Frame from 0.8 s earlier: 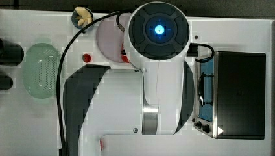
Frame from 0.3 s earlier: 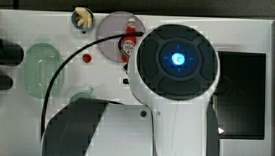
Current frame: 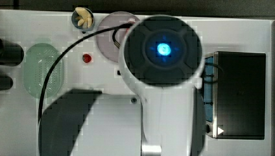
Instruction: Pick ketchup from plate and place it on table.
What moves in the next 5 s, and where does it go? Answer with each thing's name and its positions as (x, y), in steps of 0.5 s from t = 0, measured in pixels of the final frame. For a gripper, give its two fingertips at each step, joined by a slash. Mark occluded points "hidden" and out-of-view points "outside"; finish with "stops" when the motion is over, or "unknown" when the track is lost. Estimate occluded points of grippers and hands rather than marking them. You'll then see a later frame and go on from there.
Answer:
red ketchup bottle: (128, 42) hidden hidden hidden hidden (127, 40) (125, 39) hidden hidden hidden (151, 76)
gripper: (157, 91)/(133, 69) (145, 70)/(124, 55) (146, 55)/(125, 48) (143, 47)/(123, 44) (140, 49)/(122, 48) (138, 52)/(121, 50) (136, 49)/(123, 48) (137, 41)/(123, 40) (139, 40)/(123, 37) (149, 61)/(132, 55) (155, 88)/(141, 82)

